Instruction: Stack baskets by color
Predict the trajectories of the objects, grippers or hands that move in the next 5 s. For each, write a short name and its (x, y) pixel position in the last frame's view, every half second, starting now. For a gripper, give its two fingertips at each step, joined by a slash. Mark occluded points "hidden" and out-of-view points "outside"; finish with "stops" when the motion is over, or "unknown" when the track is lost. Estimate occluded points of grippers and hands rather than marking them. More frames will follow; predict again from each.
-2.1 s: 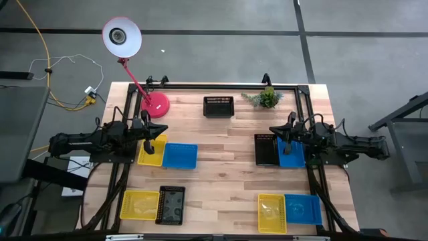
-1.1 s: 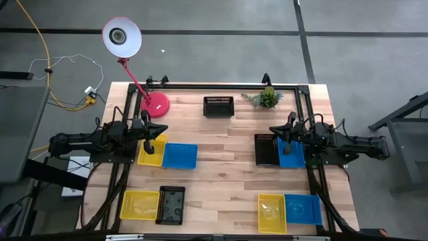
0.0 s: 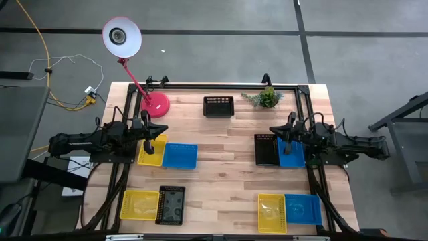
black basket: (219, 107) (219, 107) (219, 107) (219, 107) (219, 107) (219, 107) (220, 107) (234, 120) (256, 141) (270, 149) (267, 151)
robot's right gripper: (269, 128)/(269, 128) (276, 120)/(276, 120) (255, 117)/(259, 111) (236, 104)/(244, 101) (229, 106)/(237, 104) (229, 107)/(236, 106) (232, 104)/(236, 104) (236, 103)/(236, 103) (264, 127)/(264, 127) (267, 133)/(267, 133) (262, 136)/(262, 136)

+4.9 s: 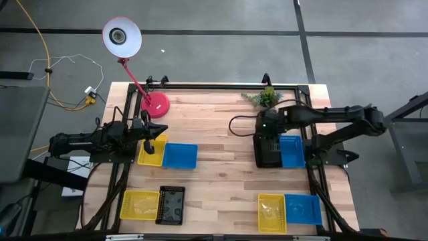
robot's left gripper: (168, 127)/(168, 127) (168, 127)/(168, 127) (168, 127)/(168, 127) (168, 127)/(168, 127) (168, 127)/(168, 127) (168, 127)/(168, 127) (168, 126)/(168, 126) (166, 124)/(166, 124) (167, 127)/(167, 129) (179, 146)/(176, 157) (174, 179)/(170, 190)
robot's right gripper: (262, 135)/(262, 135) (258, 135)/(258, 135) (258, 136)/(258, 134) (262, 137)/(264, 129) (257, 134)/(257, 133) (260, 131)/(260, 131) (253, 134)/(253, 134) (245, 148)/(245, 148) (257, 134)/(257, 134) (256, 127)/(256, 127) (255, 127)/(255, 127)

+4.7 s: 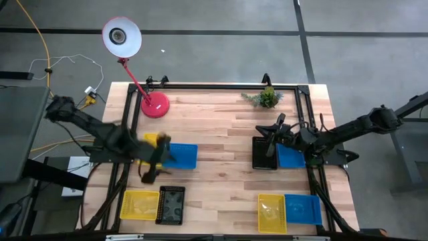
black basket: (265, 153) (265, 153) (265, 153) (265, 153) (265, 153) (265, 153) (265, 153) (263, 153) (258, 154) stops
black basket: (265, 153) (265, 153) (265, 153) (265, 153) (265, 153) (265, 153) (265, 153) (263, 153) (258, 154) stops
black basket: (171, 206) (170, 206) (170, 206) (178, 199) (210, 179) (249, 161) (264, 153) (261, 150) (258, 152) (255, 154) (255, 154)
robot's left gripper: (177, 164)/(172, 175) (176, 179)/(172, 190) (176, 181)/(173, 191) (177, 185)/(177, 185) (213, 155)/(213, 155) (253, 143)/(253, 143) (264, 133)/(264, 133) (261, 132)/(261, 132) (256, 136)/(256, 136) (256, 137)/(256, 137) (257, 135)/(255, 140)
robot's right gripper: (255, 127)/(255, 127) (255, 128)/(255, 128) (255, 128)/(255, 128) (255, 128)/(255, 128) (263, 124)/(263, 124) (267, 114)/(267, 114) (264, 115)/(264, 115) stops

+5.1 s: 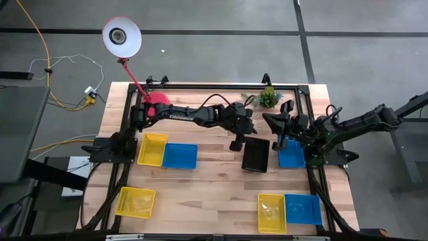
blue basket: (291, 151) (291, 151) (291, 151) (291, 151) (291, 151) (291, 151) (291, 151) (291, 151) (291, 150) (286, 160) (279, 177)
robot's left gripper: (257, 134)/(254, 141) (237, 123)/(235, 131) (197, 137)/(195, 144) (184, 137)/(183, 143) stops
robot's right gripper: (263, 114)/(263, 114) (254, 122)/(254, 122) (252, 126)/(252, 126) (251, 129)/(251, 128) (247, 139)/(248, 131) (263, 159)/(266, 152) (283, 171)/(289, 164) (286, 170)/(291, 164) (287, 167)/(289, 163) (274, 158)/(274, 158) (262, 179)/(262, 179)

